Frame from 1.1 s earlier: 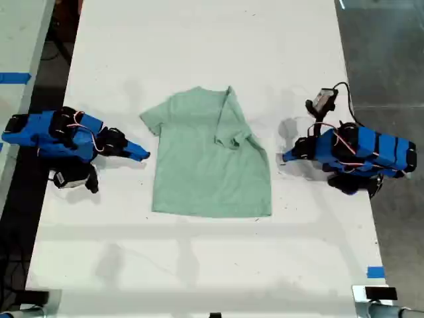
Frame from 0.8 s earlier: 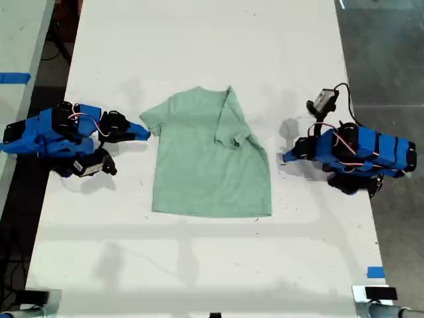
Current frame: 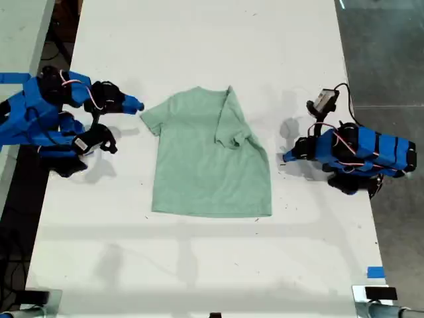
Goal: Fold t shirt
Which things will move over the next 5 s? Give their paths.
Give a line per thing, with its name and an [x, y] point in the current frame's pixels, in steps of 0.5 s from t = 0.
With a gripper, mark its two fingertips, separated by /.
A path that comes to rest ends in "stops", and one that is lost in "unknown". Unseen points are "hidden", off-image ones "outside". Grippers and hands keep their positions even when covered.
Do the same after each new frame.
robot's left gripper: [142, 118]/[143, 118] [146, 108]/[155, 107] [149, 115]/[150, 115] [168, 106]/[168, 106] [204, 137]/[217, 139] [173, 106]/[173, 106] [142, 148]/[142, 148] [146, 150]/[146, 150] stops

